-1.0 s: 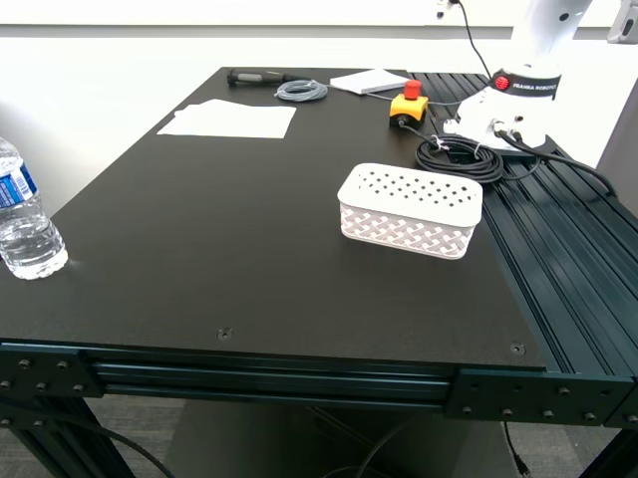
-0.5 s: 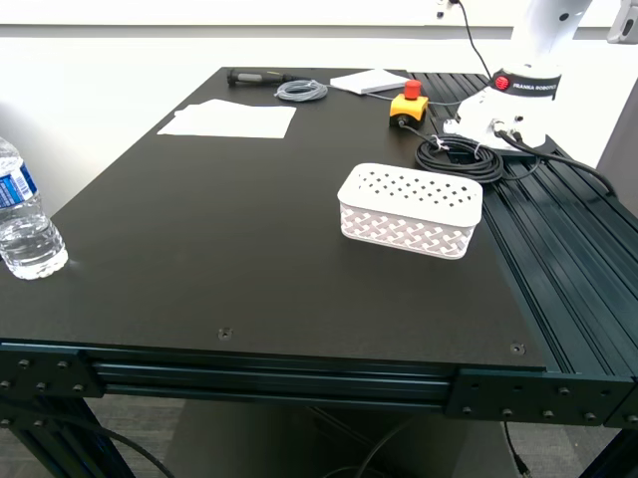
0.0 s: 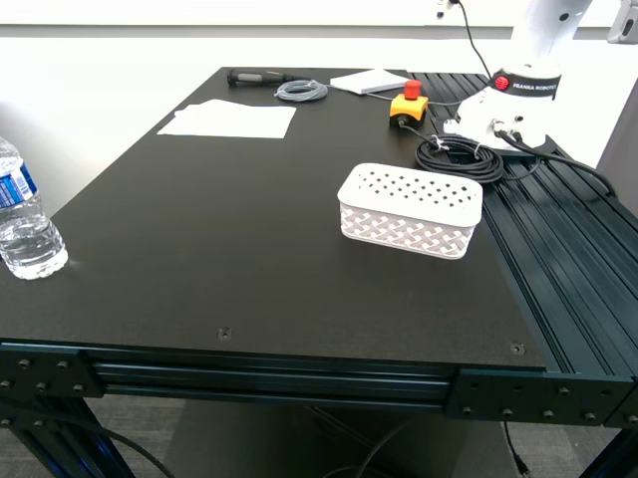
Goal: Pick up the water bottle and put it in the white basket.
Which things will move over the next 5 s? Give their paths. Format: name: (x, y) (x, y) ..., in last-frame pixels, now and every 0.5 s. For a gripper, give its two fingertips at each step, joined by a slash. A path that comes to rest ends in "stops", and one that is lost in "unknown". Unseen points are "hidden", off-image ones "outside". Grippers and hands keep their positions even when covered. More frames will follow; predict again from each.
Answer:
clear water bottle with blue label: (18, 205) (18, 205) (18, 205) (18, 205) (18, 205) (18, 205) (18, 205) (20, 205) (21, 204) (70, 187) (241, 122)
black robot gripper: outside outside outside outside outside outside outside outside outside (44, 129)/(55, 116) (108, 104)/(122, 97)

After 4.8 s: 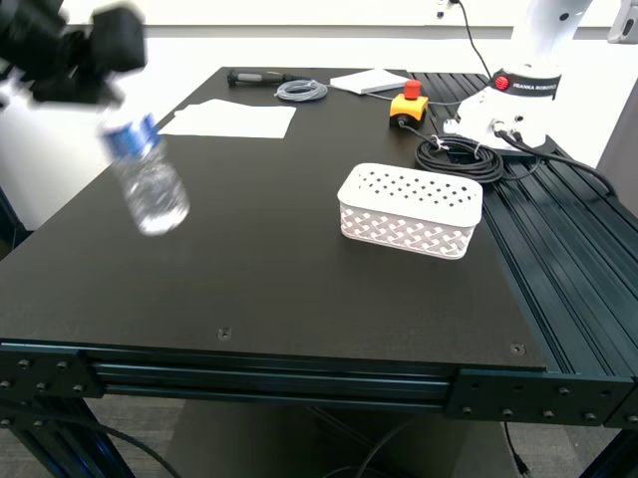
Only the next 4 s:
clear water bottle with blue label: (141, 165) (392, 57) (397, 79) (399, 101) (387, 151) (380, 177) stops
black robot gripper: (108, 104)/(122, 97) outside outside (397, 46)/(412, 42) (401, 37)/(415, 33) (406, 23)/(423, 22) outside outside outside

